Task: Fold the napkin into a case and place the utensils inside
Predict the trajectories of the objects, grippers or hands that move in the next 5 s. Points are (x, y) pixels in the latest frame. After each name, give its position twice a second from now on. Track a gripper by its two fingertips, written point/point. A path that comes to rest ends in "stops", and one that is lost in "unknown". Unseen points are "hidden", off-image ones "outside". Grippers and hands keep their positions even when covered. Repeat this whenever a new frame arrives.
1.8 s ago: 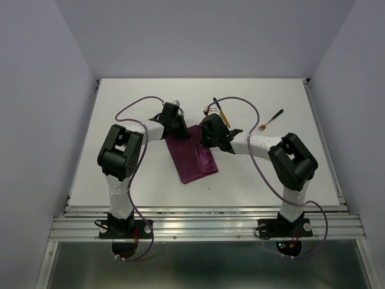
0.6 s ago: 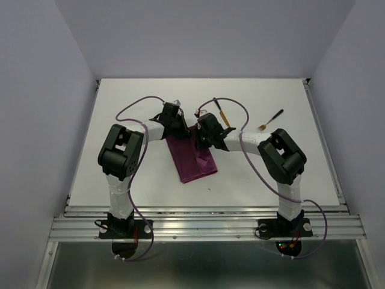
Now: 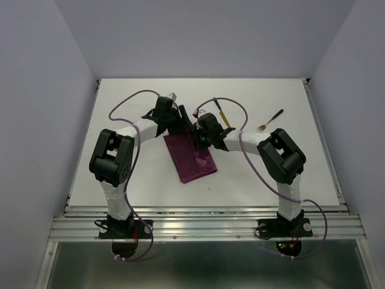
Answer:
robot's left gripper: (183, 130)/(193, 126) (186, 128)/(196, 124) (189, 130)/(193, 129) (190, 130)/(190, 130) (190, 131)/(190, 131) (191, 132)/(191, 132) (183, 133)/(185, 133) stops
robot's right gripper: (194, 145)/(194, 145) (193, 146)/(194, 145) (193, 146)/(194, 146) (195, 144)/(198, 143) (196, 130)/(198, 129) (192, 130)/(194, 130) (192, 131)/(193, 131) (189, 129)/(191, 129) (188, 129)/(190, 129) stops

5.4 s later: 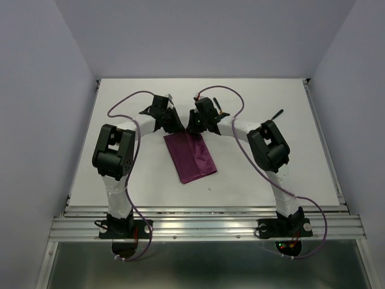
robot's right gripper: (186, 130)/(188, 130) (186, 130)/(187, 130) (186, 130)/(188, 130) (195, 133)/(197, 133) (205, 148)/(206, 148) (204, 157)/(205, 157) (206, 145)/(211, 146) (198, 140)/(202, 141) stops

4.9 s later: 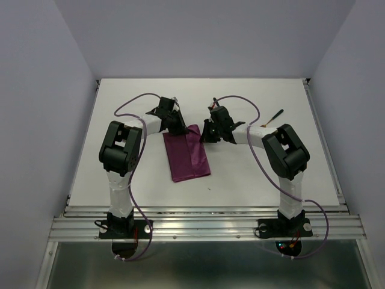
robot's left gripper: (187, 132)/(188, 132) (188, 132)/(188, 132) (187, 132)/(187, 132) (186, 130)/(186, 130) (182, 134)/(182, 134) (181, 135)/(181, 135) (181, 135)/(181, 135) (179, 133)/(180, 132) (182, 125)/(182, 125) (183, 130)/(183, 130) (183, 130)/(183, 130)
robot's right gripper: (199, 141)/(199, 141) (196, 140)/(201, 141) (194, 140)/(200, 141) (195, 140)/(199, 141) (195, 141)/(199, 142) (191, 127)/(192, 127) (189, 132)/(189, 132) (188, 132)/(188, 132) (188, 132)/(189, 132) (189, 133)/(190, 133) (192, 136)/(192, 136)

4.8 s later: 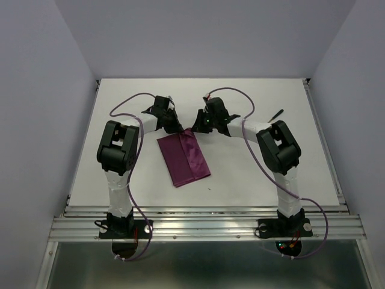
robot's left gripper: (183, 130)/(183, 130) (183, 130)/(183, 130) (183, 130)/(183, 130) (183, 130)/(183, 130) (183, 130)/(183, 130) (177, 123)/(177, 123) (171, 149)/(171, 149) (178, 140)/(178, 140) (171, 133)/(178, 131) (168, 138)/(179, 136) (174, 139)/(177, 138)
robot's right gripper: (190, 131)/(191, 131) (192, 135)/(192, 135) (190, 134)/(190, 134) (189, 130)/(190, 130) (190, 132)/(190, 132) (193, 133)/(193, 133) (202, 141)/(203, 141) (209, 148)/(209, 148) (208, 143)/(208, 143) (204, 146)/(204, 146) (202, 145)/(203, 145)

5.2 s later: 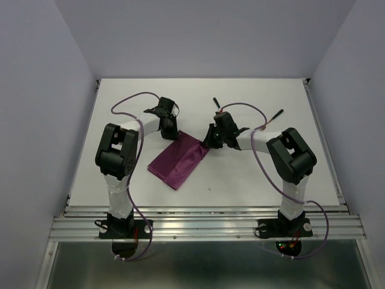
purple napkin: (179, 160) (179, 157) (179, 155) (179, 154) (181, 152) (184, 151) stops
robot's left gripper: (178, 139)/(178, 139) (180, 137)/(180, 137) (180, 132)/(180, 132) (181, 131)/(181, 131) (186, 129)/(186, 129) (189, 132)/(189, 132) (192, 131)/(192, 131) (193, 129)/(193, 129) (196, 130)/(196, 130) (199, 131)/(199, 131) (199, 137)/(199, 137)
robot's right gripper: (202, 145)/(203, 145) (202, 141)/(202, 141) (201, 139)/(202, 139) (202, 138)/(202, 138) (205, 139)/(205, 140) (212, 146)/(212, 147) (212, 148)/(213, 148) (211, 145)/(211, 145) (210, 146)/(210, 146) (208, 144)/(208, 144) (207, 144)/(207, 144)

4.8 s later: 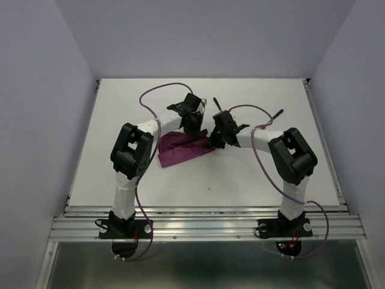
robot's left gripper: (200, 136)/(200, 136) (200, 134)/(200, 134) (202, 141)/(202, 141) (201, 146)/(201, 146) (202, 147)/(202, 147) (203, 146)/(203, 146) (203, 146)/(203, 146) (203, 146)/(203, 146) (196, 138)/(198, 138) (169, 129)/(171, 128) (171, 142)/(171, 142)
robot's right gripper: (207, 144)/(207, 144) (207, 144)/(207, 144) (207, 144)/(207, 144) (207, 143)/(207, 143) (210, 142)/(210, 142) (208, 134)/(208, 134) (206, 133)/(206, 133) (207, 141)/(207, 141) stops

